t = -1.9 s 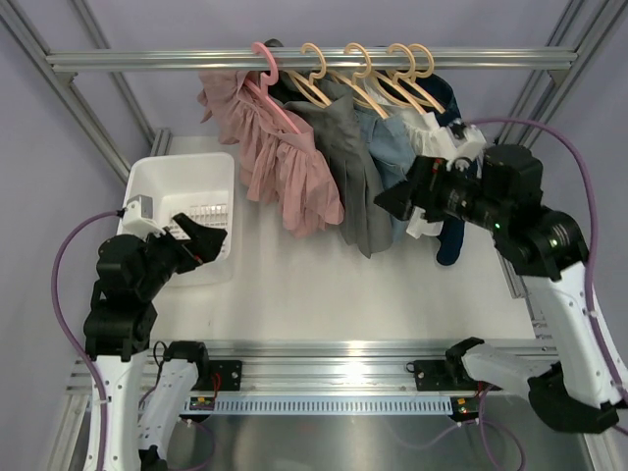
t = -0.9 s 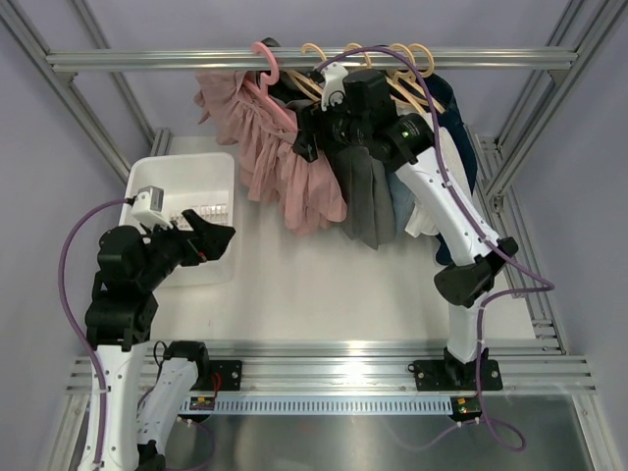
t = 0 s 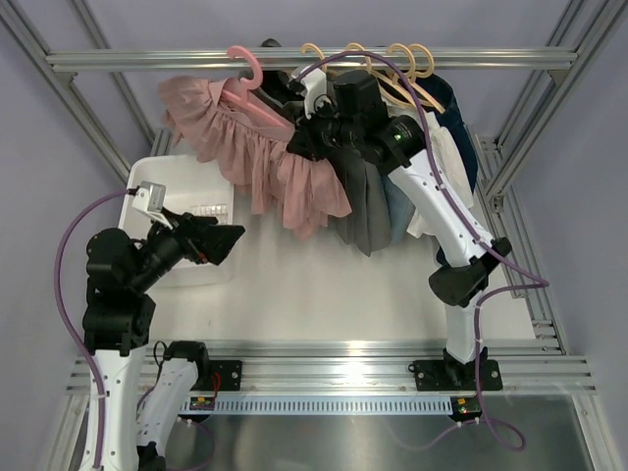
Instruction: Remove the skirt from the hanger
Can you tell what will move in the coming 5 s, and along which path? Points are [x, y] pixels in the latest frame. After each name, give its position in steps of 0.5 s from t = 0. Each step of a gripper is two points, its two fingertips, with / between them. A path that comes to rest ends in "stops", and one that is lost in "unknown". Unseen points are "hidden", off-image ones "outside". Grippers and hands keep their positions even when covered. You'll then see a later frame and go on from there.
pink ruffled skirt: [257, 155] [267, 190] [277, 226] [279, 237] [280, 242] [281, 245] [284, 246] [286, 244] [286, 244] [286, 243] [286, 238]
pink plastic hanger: [244, 104] [251, 134] [258, 163] [260, 173] [260, 177] [260, 181] [265, 180] [268, 180] [267, 178] stops
robot's left gripper: [218, 218]/[243, 225] [192, 165]/[221, 171] [226, 165]/[261, 168] [222, 168]/[257, 173] [234, 163]/[267, 169] [254, 165]/[277, 170] [266, 166]/[268, 166] stops
robot's right gripper: [290, 147]/[292, 145] [305, 182]/[307, 180] [307, 207]/[309, 206] [307, 217]/[309, 216] [306, 219]/[308, 218] [306, 220]/[307, 219] [309, 220]/[310, 219] [318, 239]/[337, 219] [345, 250]/[357, 238] [345, 260]/[361, 243] [355, 260]/[356, 260]

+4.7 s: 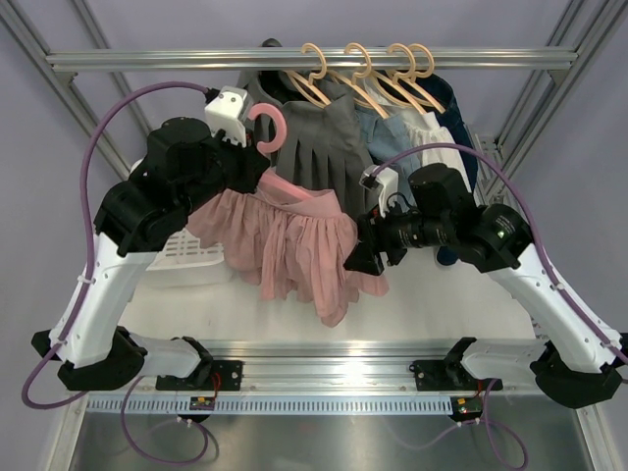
pink ruffled skirt: [286, 241] [286, 236] [285, 221] [276, 214] [276, 221] [278, 226] [278, 226] [289, 235] [284, 254] [282, 266] [285, 273]
pink plastic hanger: [268, 176] [270, 174] [253, 162] [243, 157] [247, 162] [249, 165] [250, 166] [272, 177] [279, 204] [290, 228] [304, 245]
robot's left gripper: [264, 160]/[268, 161] [264, 159]/[268, 160] [249, 146]/[252, 146] [237, 141]/[240, 141] [242, 146]/[246, 147] [243, 148]/[246, 149] [237, 145]/[241, 146] [250, 131]/[253, 131] [274, 174]/[277, 175] [294, 205]/[297, 206] [310, 213]/[313, 215]
robot's right gripper: [347, 265]/[360, 250] [359, 254]/[360, 254] [385, 271]/[390, 266] [374, 275]/[393, 260] [361, 259]/[385, 231] [350, 270]/[364, 250] [373, 259]/[373, 259] [392, 263]/[392, 263] [373, 276]/[400, 269] [377, 245]/[405, 230] [346, 260]/[368, 247]

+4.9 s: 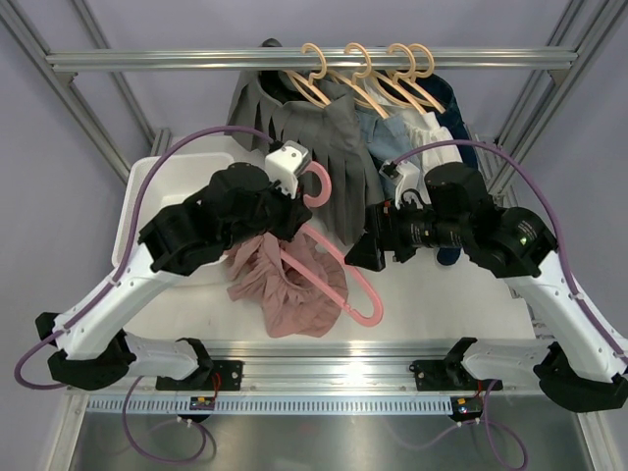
pink ruffled skirt: [285, 273] [288, 273] [290, 273] [293, 256] [302, 251] [308, 255] [269, 227] [225, 195] [193, 172] [174, 157] [186, 185]
pink plastic hanger: [301, 245] [317, 244] [322, 241] [338, 241] [353, 243] [360, 246] [376, 246] [395, 246] [400, 240] [390, 227] [381, 236]
robot's left gripper: [306, 211]/[310, 213] [323, 211]/[326, 213] [323, 206]/[332, 212] [231, 201]/[273, 215] [264, 217]/[302, 232] [288, 205]/[320, 218] [308, 207]/[310, 208] [227, 145]/[227, 145] [108, 55]/[108, 55] [82, 35]/[83, 35] [142, 113]/[142, 113]
robot's right gripper: [346, 259]/[370, 246] [344, 267]/[359, 258] [350, 262]/[350, 262] [360, 261]/[361, 261] [376, 267]/[377, 266] [377, 271]/[378, 270] [388, 273]/[389, 272] [409, 278]/[409, 278] [443, 261]/[443, 261] [411, 252]/[412, 251] [405, 260]/[406, 260]

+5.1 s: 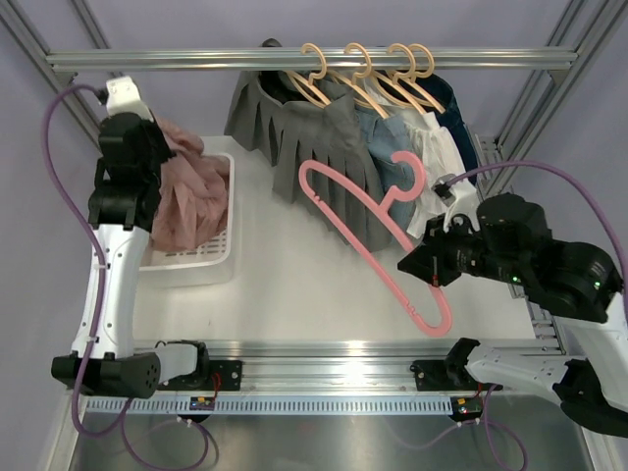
pink ruffled skirt: [188, 190] [190, 212] [193, 221] stops
pink plastic hanger: [380, 238] [361, 241] [328, 202] [307, 177] [285, 154] [248, 117] [235, 110] [230, 107] [238, 110] [247, 113] [252, 113]
robot's left gripper: [154, 134]/[154, 134] [164, 176]/[165, 176] [177, 215]/[190, 207] [160, 201]/[192, 179] [180, 223]/[205, 205] [178, 201]/[201, 183] [178, 199]/[202, 182] [177, 201]/[202, 184] stops
robot's right gripper: [400, 263]/[401, 263] [381, 265]/[382, 265] [338, 216]/[339, 216] [330, 207]/[331, 206] [309, 181]/[310, 181] [263, 147]/[264, 147] [248, 136]/[249, 136] [246, 134]/[247, 134] [246, 131]/[253, 129] [237, 141]/[269, 130] [252, 137]/[286, 120]

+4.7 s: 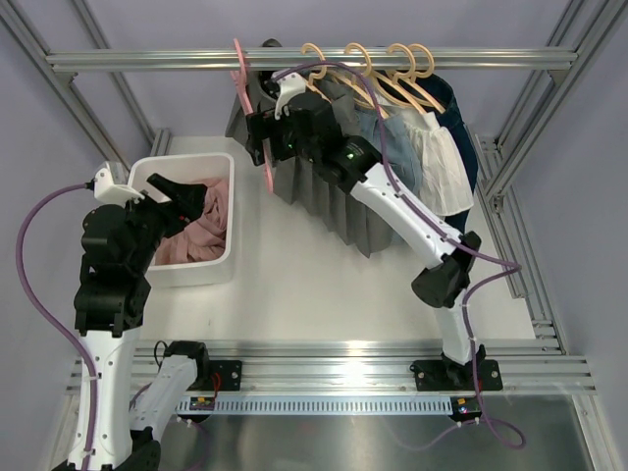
pink plastic hanger: [252, 113] [253, 114] [253, 115] [254, 114] [254, 113] [254, 115] [252, 122] [256, 124] [259, 125] [260, 128] [262, 130]
grey pleated skirt: [314, 152] [314, 152] [316, 153] [327, 160] [339, 167] [349, 175] [345, 182] [338, 177] [332, 168] [324, 165] [315, 163]
beige hanger: [314, 86] [314, 86] [314, 87] [317, 89] [319, 92] [324, 97] [322, 102] [319, 101] [316, 99] [313, 99] [311, 98]
robot's left gripper: [178, 201]/[204, 185] [187, 201]/[212, 188] [231, 195]/[260, 188] [231, 193]/[261, 188] [234, 193]/[264, 190] [259, 183]/[294, 186] [250, 183]/[288, 187] [250, 185]/[290, 190] [246, 188]/[285, 193] [241, 190]/[280, 195] [239, 192]/[279, 197]
robot's right gripper: [248, 146]/[282, 133] [288, 143]/[319, 127] [343, 152]/[368, 139] [337, 149]/[348, 144] [346, 141]/[352, 137] [369, 145]/[376, 141] [351, 144]/[357, 141] [324, 146]/[350, 135] [331, 150]/[359, 133] [327, 149]/[351, 133] [330, 152]/[345, 142]

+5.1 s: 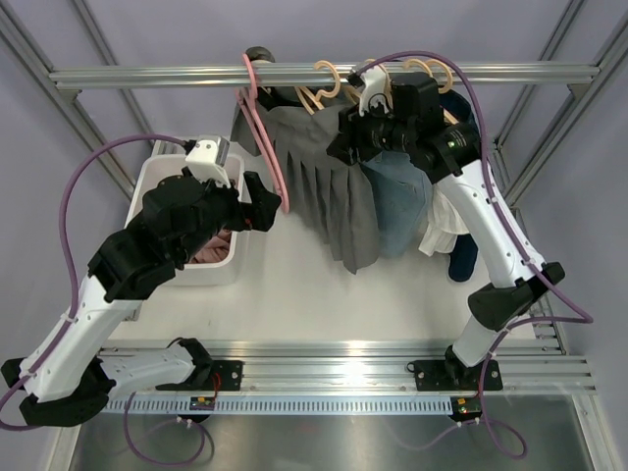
pink plastic hanger: [262, 131] [261, 130] [261, 130] [259, 134] [256, 128] [249, 125] [241, 122] [239, 122] [241, 127] stops
grey pleated skirt: [314, 163] [302, 155] [301, 157] [337, 191] [337, 191] [341, 207] [344, 225] [334, 245] [334, 250] stops
beige hanger: [310, 98] [302, 94] [300, 94] [316, 105] [316, 104] [306, 104] [293, 103] [303, 112] [324, 124] stops
robot's left gripper: [240, 193]/[279, 198] [237, 192]/[277, 197] [234, 193]/[274, 198] [245, 182]/[284, 189] [245, 181]/[284, 188] [250, 179]/[288, 187] [255, 177]/[292, 186] [256, 177]/[294, 186] [289, 216]/[323, 227] [312, 256]/[347, 258] [318, 250]/[350, 246]
robot's right gripper: [328, 152]/[342, 143] [320, 143]/[329, 137] [321, 141]/[326, 138] [342, 131]/[348, 128] [340, 129]/[346, 126] [346, 113]/[353, 110] [418, 28]/[418, 28] [328, 144]/[340, 138] [339, 163]/[369, 148] [404, 148]/[441, 134] [420, 168]/[456, 152]

